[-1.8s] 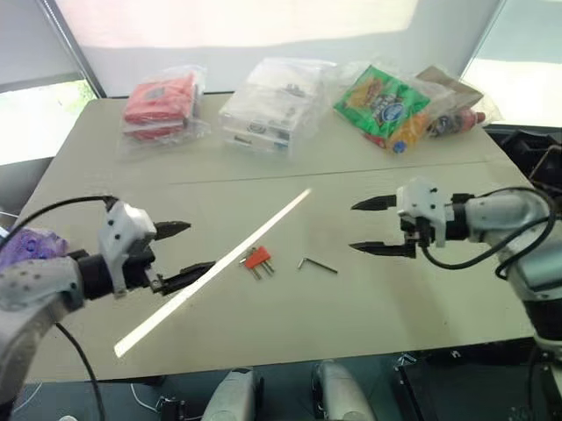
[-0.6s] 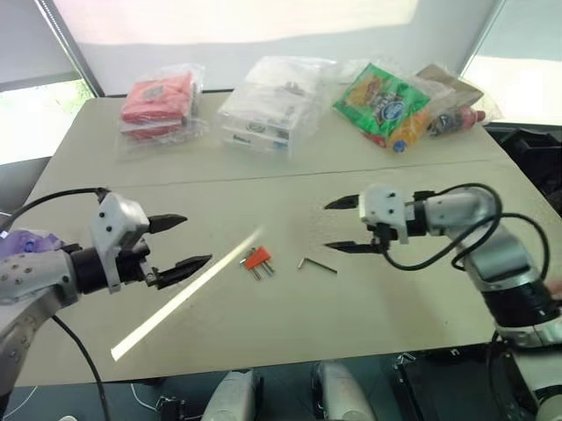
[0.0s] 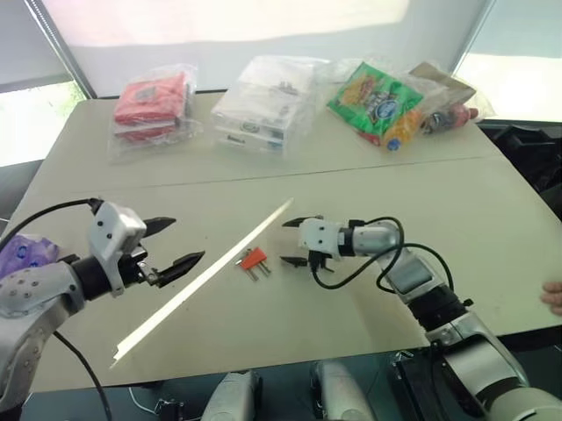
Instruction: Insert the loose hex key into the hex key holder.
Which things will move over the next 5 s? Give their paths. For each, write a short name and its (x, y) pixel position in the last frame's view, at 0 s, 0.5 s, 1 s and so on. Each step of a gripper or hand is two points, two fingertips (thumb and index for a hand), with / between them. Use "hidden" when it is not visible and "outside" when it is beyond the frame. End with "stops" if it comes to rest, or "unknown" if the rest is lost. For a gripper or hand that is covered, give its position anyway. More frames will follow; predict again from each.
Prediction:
orange hex key holder: (254, 261) (249, 262) (245, 264) (240, 266) (246, 206) (247, 164) stops
silver L-shaped hex key: (316, 265) (316, 265) (314, 265) (310, 265) (310, 265) (307, 264) (304, 264) (304, 264) (304, 264) (305, 264) (309, 264)
left gripper: (177, 220)/(205, 252) (174, 226)/(204, 257) (172, 229)/(203, 259) (168, 231)/(200, 261) (177, 197)/(206, 225) (215, 152)/(239, 179) (236, 142)/(258, 170) (239, 146)/(256, 168) (243, 153)/(255, 165) (246, 160)/(256, 165) (244, 160)/(253, 165)
right gripper: (282, 225)/(279, 257) (266, 235)/(263, 268) (254, 241)/(254, 273) (247, 250)/(248, 273) (254, 196)/(255, 213) (258, 153)/(258, 172) (254, 147)/(256, 165) (253, 146)/(257, 165) (257, 147)/(258, 173) (270, 150)/(267, 187) (303, 195)/(295, 234)

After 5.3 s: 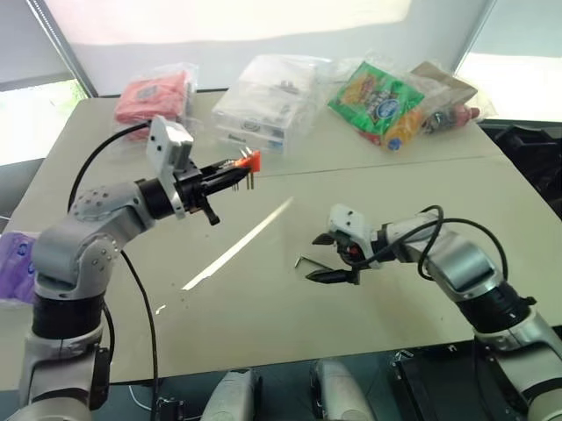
orange hex key holder: (245, 164) (241, 168) (241, 166) (243, 171) (245, 179) (243, 180) (239, 175) (242, 169) (245, 163) stops
silver L-shaped hex key: (313, 264) (318, 277) (322, 300) (323, 300) (324, 300) (323, 299) (318, 292) (311, 247) (304, 201) (305, 180) (322, 226)
left gripper: (243, 163)/(252, 168) (239, 167)/(248, 172) (238, 166)/(247, 171) (240, 170)/(249, 175) (242, 178)/(251, 183) (241, 178)/(249, 183) (237, 175)/(246, 180) (240, 169)/(249, 174) (243, 163)/(251, 168) stops
right gripper: (312, 243)/(305, 277) (298, 255)/(295, 267) (306, 245)/(304, 253) (334, 236)/(329, 267) (348, 288)/(349, 323) (333, 292)/(333, 321) (326, 289)/(326, 294) (317, 242)/(317, 246) (308, 194)/(307, 198) (310, 174)/(310, 179) (325, 219)/(325, 223)

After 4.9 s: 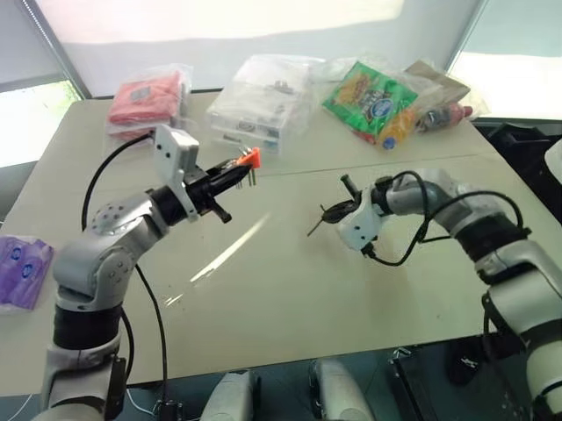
silver L-shaped hex key: (318, 222) (336, 243) (334, 237) (334, 237) (334, 237) (334, 237) (334, 237) (334, 237) (332, 237) (308, 195) (270, 126)
right gripper: (322, 216)/(322, 219) (336, 233)/(338, 238) (319, 215)/(344, 230) (324, 175)/(313, 196) (322, 197)/(315, 206) (327, 218)/(319, 225) (331, 226)/(323, 232) (334, 236)/(325, 241) (325, 236)/(319, 240) (303, 194)/(299, 198) (271, 124)/(266, 128)

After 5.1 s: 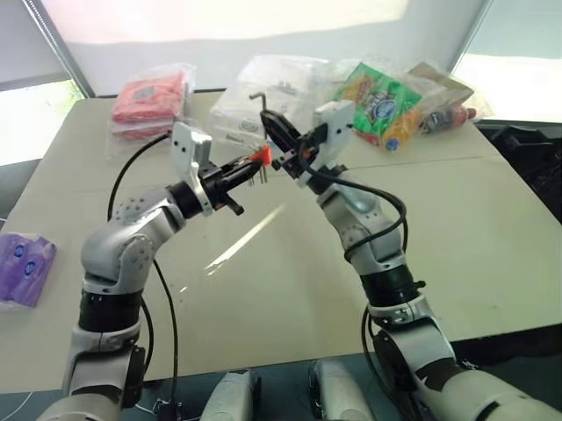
orange hex key holder: (258, 159) (256, 157) (255, 157) (256, 157) (258, 158) (258, 155) (251, 143) stops
silver L-shaped hex key: (263, 112) (256, 106) (260, 122) (260, 122) (263, 125) (267, 123) (272, 99) (272, 76) (268, 86) (264, 95) (263, 97)
left gripper: (256, 157)/(263, 161) (253, 154)/(262, 159) (252, 154)/(261, 159) (253, 155)/(261, 159) (255, 156)/(263, 161) (256, 153)/(265, 157) (249, 139)/(258, 144) stops
right gripper: (264, 111)/(260, 114) (257, 104)/(252, 107) (262, 118)/(257, 122) (262, 119)/(258, 122) (264, 120)/(260, 124) (268, 119)/(264, 123) (274, 96)/(269, 100) (274, 74)/(269, 77) (270, 83)/(265, 86) (266, 92)/(261, 96) (264, 94)/(260, 98)

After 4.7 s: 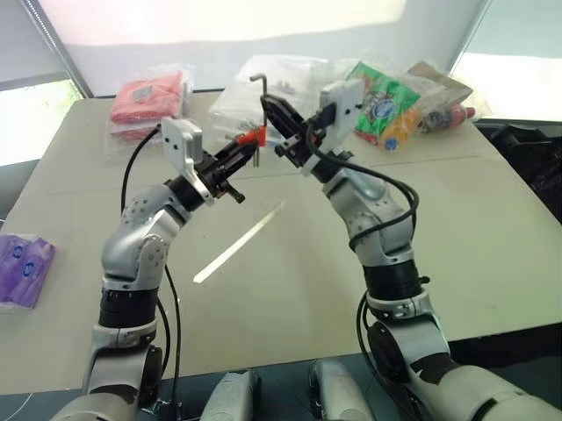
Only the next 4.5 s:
orange hex key holder: (253, 139) (253, 139) (253, 139) (254, 139) (254, 137) (254, 135) (285, 153) (315, 196) (317, 229) (312, 239)
silver L-shaped hex key: (263, 96) (263, 97) (263, 97) (263, 98) (263, 101) (263, 124) (293, 158) (322, 201) (323, 231) (318, 239)
black smartphone: hidden (529, 77) (531, 75) (541, 79) (553, 80) hidden (557, 91) (557, 94) hidden hidden
left gripper: (251, 136)/(260, 140) (251, 137)/(260, 141) (251, 137)/(260, 141) (251, 137)/(260, 141) (252, 134)/(260, 139) (252, 131)/(261, 136) (282, 150)/(290, 153) (312, 193)/(319, 196) (320, 225)/(327, 225) (317, 235)/(329, 226)
right gripper: (265, 94)/(260, 97) (264, 94)/(259, 98) (263, 95)/(259, 98) (263, 95)/(258, 99) (263, 98)/(259, 102) (283, 119)/(272, 127) (330, 145)/(315, 155) (357, 159)/(340, 168) stops
human hand: outside (526, 51)/(525, 104) (528, 48)/(525, 102) (548, 49)/(540, 107) outside outside outside outside outside outside

